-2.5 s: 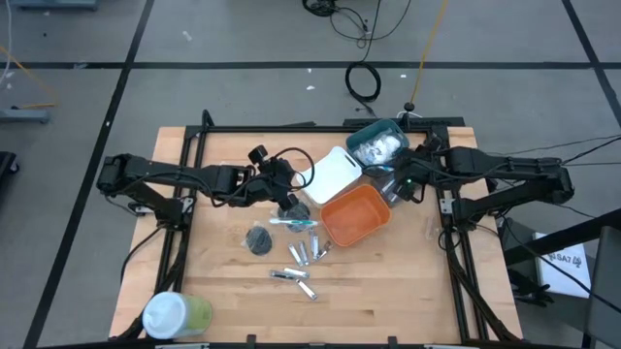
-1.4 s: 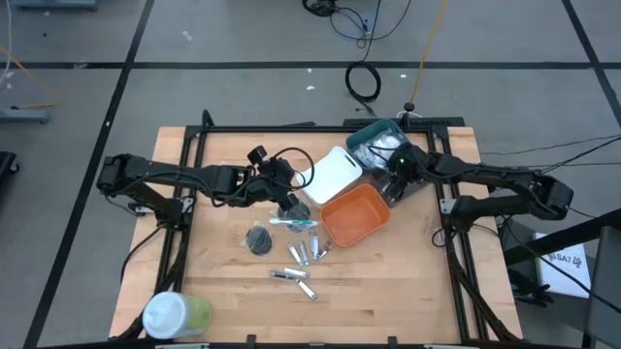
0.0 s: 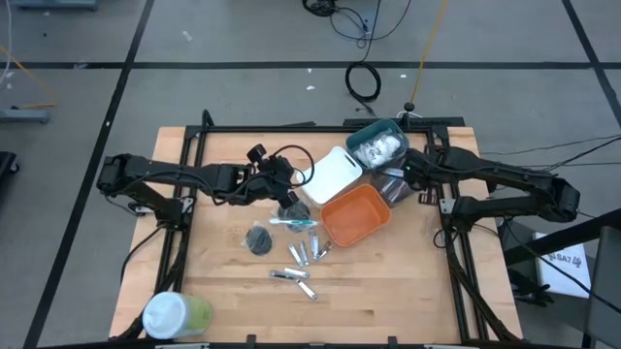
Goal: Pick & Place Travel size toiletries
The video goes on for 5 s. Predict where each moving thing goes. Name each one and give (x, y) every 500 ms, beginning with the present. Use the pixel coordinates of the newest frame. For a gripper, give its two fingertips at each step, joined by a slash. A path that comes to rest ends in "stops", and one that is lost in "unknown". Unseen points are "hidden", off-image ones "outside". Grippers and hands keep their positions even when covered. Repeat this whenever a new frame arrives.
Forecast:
teal and white wrapped toothbrush: (293, 222) (293, 222) (293, 222) (294, 223) (294, 224) (294, 225) (293, 228) (294, 223) (304, 206) (329, 195) (345, 197)
robot's left gripper: (288, 161)/(294, 170) (288, 164)/(294, 173) (290, 166)/(295, 175) (283, 199)/(285, 208) (273, 223)/(274, 232) (275, 216)/(276, 225) (276, 219)/(276, 227) (270, 227)/(270, 229) (289, 201)/(290, 203) (309, 190)/(309, 193) (324, 193)/(324, 195)
robot's right gripper: (425, 177)/(425, 175) (414, 176)/(415, 172) (403, 175)/(405, 163) (376, 177)/(378, 166) (370, 188)/(370, 176) (369, 187)/(369, 175) (369, 187)/(369, 175) (369, 187)/(369, 175) (354, 201)/(352, 189) (349, 205)/(348, 190) (347, 208)/(346, 196)

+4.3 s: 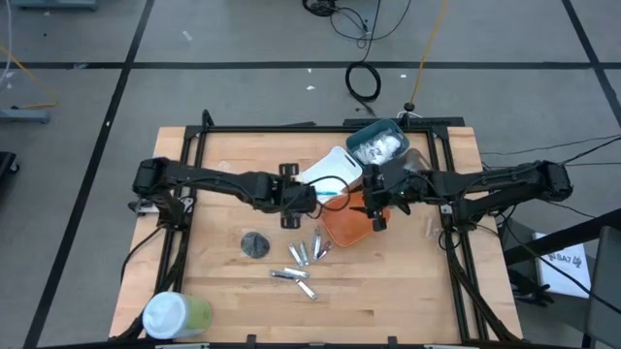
teal and white wrapped toothbrush: (319, 194) (343, 196) (347, 199) (358, 193) (371, 185) (381, 180) (390, 176) (392, 179) stops
robot's left gripper: (301, 191)/(301, 193) (323, 191)/(322, 193) (324, 194)/(324, 196) (325, 196)/(325, 200) (332, 195)/(332, 200) (336, 192)/(335, 197) (340, 182)/(340, 187) (323, 169)/(324, 173) (322, 170)/(323, 174) (321, 177)/(322, 182) (293, 190)/(295, 193)
robot's right gripper: (349, 207)/(347, 193) (348, 208)/(347, 194) (347, 204)/(347, 198) (352, 198)/(352, 196) (381, 190)/(382, 189) (410, 182)/(410, 182) (414, 180)/(414, 180) (415, 183)/(416, 182) (416, 181)/(421, 170) (400, 183)/(407, 170) (370, 186)/(373, 171)

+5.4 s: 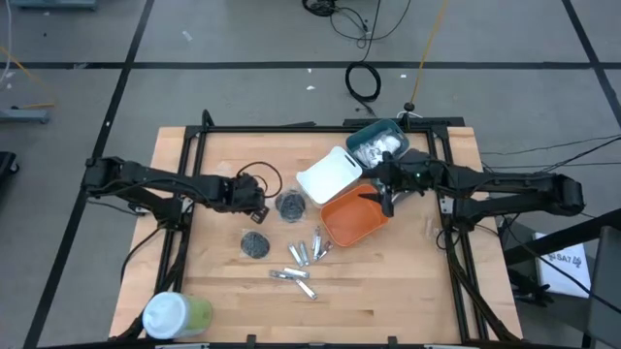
round dark wrapped packet: (255, 244) (255, 244) (255, 244) (255, 244) (257, 244) (267, 240) (275, 237) (281, 236) stops
robot's left gripper: (251, 200)/(254, 202) (239, 210)/(251, 219) (249, 227)/(258, 242) (257, 239)/(262, 255) (260, 240)/(263, 249) (270, 235)/(270, 236) (291, 197)/(292, 198) (281, 228)/(285, 237) (280, 229)/(284, 245) (280, 236)/(282, 243) (280, 239)/(280, 240)

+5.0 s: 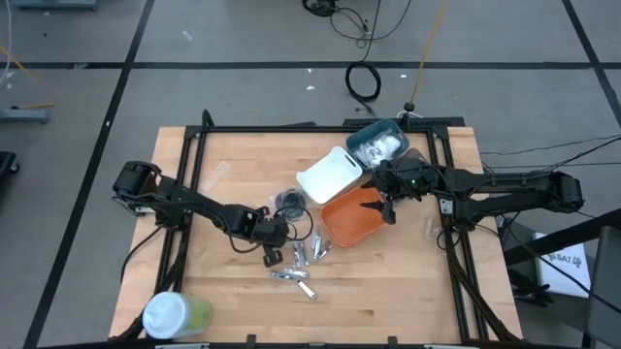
round dark wrapped packet: (280, 237) (291, 209) (309, 180) (326, 179) stops
round dark wrapped packet: (290, 206) (290, 206) (290, 206) (290, 206) (290, 206) (290, 206) (290, 206) (291, 206) (293, 210) (295, 215) (297, 221)
robot's left gripper: (280, 239)/(280, 240) (291, 219)/(292, 220) (314, 175)/(314, 176) (335, 174)/(336, 175) (331, 173)/(333, 176) (327, 168)/(336, 183) (275, 171)/(288, 184) (282, 193)/(290, 202) (282, 193)/(292, 202) (287, 200)/(295, 209) (292, 209)/(297, 218)

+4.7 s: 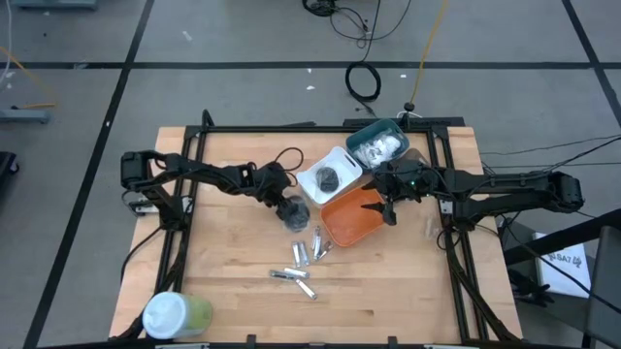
round dark wrapped packet: (296, 216) (298, 225) (298, 227) (299, 229) (301, 214) (309, 201) (316, 188) (324, 175) (325, 180) (325, 185) (325, 185)
robot's left gripper: (288, 203)/(295, 212) (293, 212)/(297, 222) (293, 216)/(295, 223) (294, 221)/(294, 221) (295, 209)/(295, 210) (302, 181)/(302, 181) (313, 166)/(313, 166) (320, 172)/(320, 172) (321, 176)/(323, 180) (311, 165)/(318, 178) (280, 182)/(289, 194)

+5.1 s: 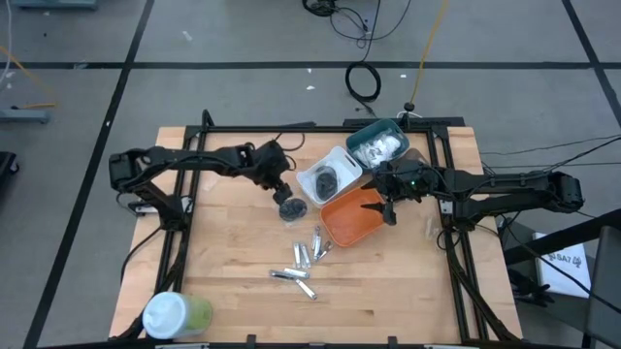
round dark wrapped packet: (293, 209) (293, 209) (293, 209) (293, 211) (293, 214) (291, 215) (292, 208) (299, 192) (312, 174) (322, 175) (325, 180)
robot's left gripper: (284, 184)/(291, 195) (280, 186)/(288, 195) (289, 192)/(297, 202) (290, 201)/(296, 210) (291, 204)/(293, 208) (293, 206)/(293, 206) (293, 200)/(293, 200) (300, 180)/(300, 180) (307, 157)/(307, 157) (322, 165)/(322, 165) (324, 170)/(324, 170)

